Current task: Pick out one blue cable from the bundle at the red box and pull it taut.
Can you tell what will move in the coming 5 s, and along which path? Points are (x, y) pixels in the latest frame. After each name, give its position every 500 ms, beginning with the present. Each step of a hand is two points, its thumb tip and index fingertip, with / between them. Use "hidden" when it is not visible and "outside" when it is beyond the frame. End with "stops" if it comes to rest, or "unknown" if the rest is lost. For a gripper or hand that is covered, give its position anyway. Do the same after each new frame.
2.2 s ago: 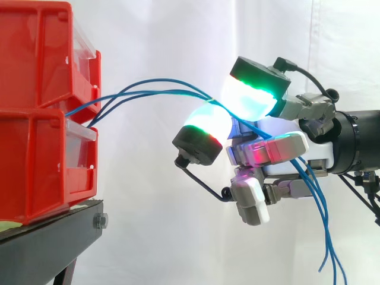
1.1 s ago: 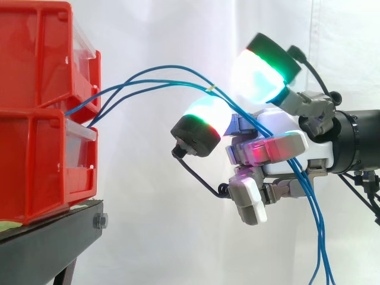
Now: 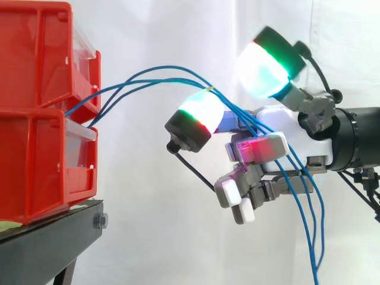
blue cable: (236, 113) (235, 113) (235, 113) (235, 112) (236, 111) (239, 104) (242, 99) stops
blue cable with yellow tape: (238, 109) (239, 110) (240, 111) (245, 113) (246, 115) (243, 102) (244, 97) (243, 98) (246, 99) (245, 103) (243, 109)
blue cable: (229, 105) (229, 105) (230, 106) (235, 108) (235, 107) (234, 96) (238, 93) (238, 96) (238, 96) (238, 99) (237, 103)
five-fingered robot hand: (248, 90)/(214, 94) (242, 97)/(215, 97) (235, 105)/(217, 99) (245, 110)/(218, 97) (249, 113)/(218, 94) (251, 107)/(219, 86) (254, 104)/(223, 82) (255, 108)/(222, 84) (255, 107)/(223, 84) (255, 109)/(223, 85) (258, 113)/(225, 86)

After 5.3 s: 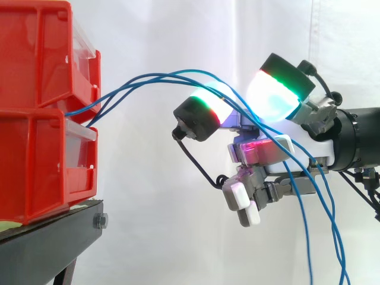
blue cable: (243, 101) (241, 107) (245, 109) (247, 105) (250, 108) (252, 112) (258, 114) (267, 120) (266, 123) (248, 135) (232, 135)
blue cable with yellow tape: (242, 112) (245, 107) (247, 103) (250, 103) (252, 104) (253, 108) (258, 110) (265, 116) (261, 113) (247, 122) (231, 125)
blue cable: (236, 106) (238, 101) (240, 99) (242, 97) (245, 100) (246, 105) (250, 105) (256, 110) (253, 109) (239, 122) (220, 127)
five-fingered robot hand: (260, 115)/(226, 86) (239, 93)/(219, 88) (237, 99)/(220, 87) (245, 97)/(224, 87) (243, 95)/(227, 90) (244, 100)/(228, 93) (262, 108)/(243, 102) (278, 117)/(258, 112) (269, 117)/(248, 111) (248, 126)/(226, 117) (227, 124)/(207, 112)

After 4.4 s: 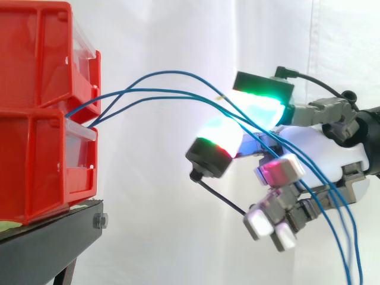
blue cable: (252, 135) (233, 135) (227, 136) (242, 130) (246, 114) (243, 89) (240, 80) stops
blue cable with yellow tape: (251, 122) (232, 124) (226, 130) (196, 139) (169, 152) (143, 169) (127, 180) (122, 181) stops
blue cable: (244, 121) (221, 126) (217, 129) (238, 127) (230, 138) (204, 157) (193, 169) stops
five-fingered robot hand: (253, 127)/(230, 118) (227, 123)/(208, 112) (226, 126)/(204, 112) (244, 124)/(219, 112) (272, 115)/(245, 103) (307, 103)/(278, 90) (331, 101)/(302, 88) (333, 104)/(305, 91) stops

